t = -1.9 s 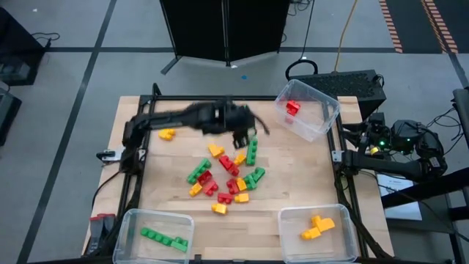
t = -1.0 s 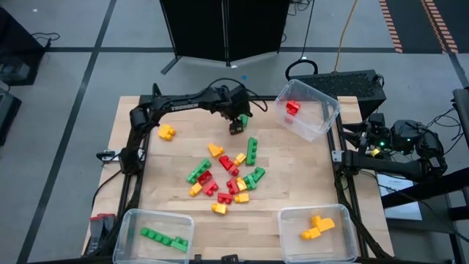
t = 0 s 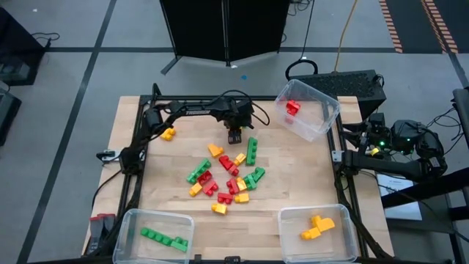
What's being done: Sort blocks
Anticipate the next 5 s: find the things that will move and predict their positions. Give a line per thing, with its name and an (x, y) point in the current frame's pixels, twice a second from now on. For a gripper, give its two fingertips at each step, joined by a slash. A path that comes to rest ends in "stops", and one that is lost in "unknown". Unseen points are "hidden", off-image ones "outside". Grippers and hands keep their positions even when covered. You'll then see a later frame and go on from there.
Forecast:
small yellow block: hidden hidden (268, 144) (292, 183) (303, 218) (296, 228) (296, 231) (297, 235) stops
robot's left gripper: (237, 128)/(238, 133) (242, 127)/(243, 130) (276, 134)/(277, 138) (296, 181)/(295, 186) (305, 215)/(304, 220) (299, 223)/(297, 234) (299, 183)/(301, 200) (228, 122)/(234, 134) (232, 137)/(232, 149) (219, 136)/(223, 147) (214, 141)/(217, 152)

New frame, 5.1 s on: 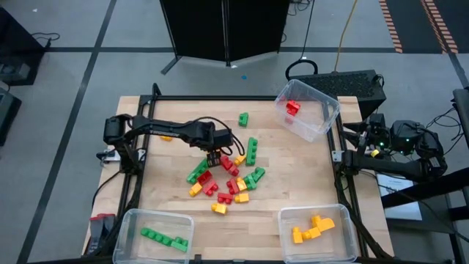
robot's left gripper: (215, 142)/(217, 153) (215, 146)/(215, 156) (217, 145)/(217, 156) (216, 145)/(216, 153) (219, 141)/(220, 147) (223, 140)/(223, 144) (219, 147)/(218, 153) (219, 144)/(216, 155) (219, 144)/(215, 155) (219, 148)/(216, 155) (219, 147)/(218, 149)

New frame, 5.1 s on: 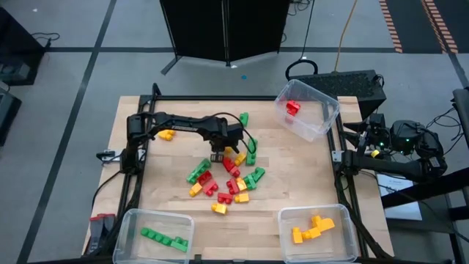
sloped yellow block: (225, 148) (240, 143) (267, 137) (293, 174) (312, 215) (305, 227) (291, 229) stops
robot's left gripper: (221, 144)/(221, 146) (230, 139)/(230, 141) (260, 138)/(260, 141) (291, 172)/(291, 175) (311, 213)/(310, 216) (301, 225)/(301, 230) (306, 217)/(305, 232) (248, 139)/(256, 148) (244, 145)/(249, 153) (236, 147)/(242, 155) (236, 148)/(242, 160)

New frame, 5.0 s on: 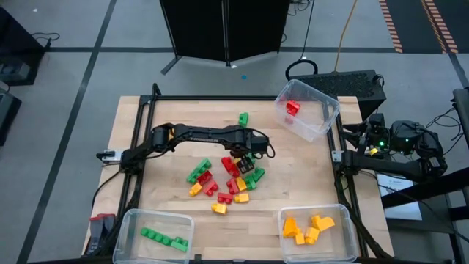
small yellow block: (240, 158) (239, 158) (238, 159) (237, 159) (237, 160) (237, 162) hidden (302, 196) (306, 210) (303, 222) (304, 223)
robot's left gripper: (236, 148)/(242, 160) (234, 143)/(243, 157) (234, 147)/(243, 160) (236, 149)/(243, 158) (238, 154)/(241, 159) (242, 157)/(244, 159) (269, 165)/(272, 168) (310, 199)/(310, 205) (315, 208)/(315, 214) (312, 216)/(310, 233) (231, 136)/(240, 148)

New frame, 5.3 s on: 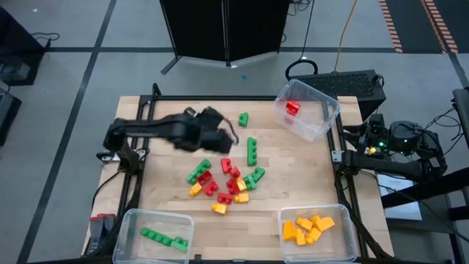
wide yellow block: hidden (166, 133) hidden hidden hidden hidden hidden (169, 134) (171, 134) (175, 132) (178, 131)
robot's left gripper: (209, 119)/(219, 127) (183, 131)/(192, 138) (163, 134)/(173, 137) (165, 139)/(175, 142) (170, 143)/(182, 147) (169, 139)/(180, 145) (169, 137)/(180, 144) (158, 134)/(174, 141) (159, 133)/(173, 141) (160, 133)/(173, 141) (173, 135)/(183, 143)

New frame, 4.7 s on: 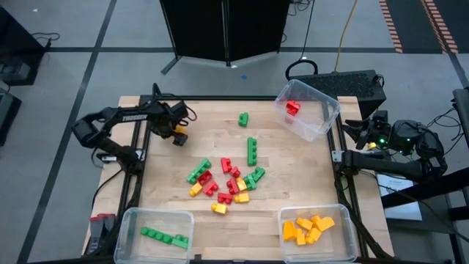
robot's left gripper: (165, 137)/(177, 143) (175, 129)/(185, 138) (172, 122)/(177, 135) (171, 122)/(175, 135) (173, 125)/(187, 128) (172, 130)/(186, 127) (173, 137)/(183, 128) (172, 138)/(178, 126) (173, 137)/(179, 125) (175, 141)/(179, 132) (181, 138)/(183, 135)

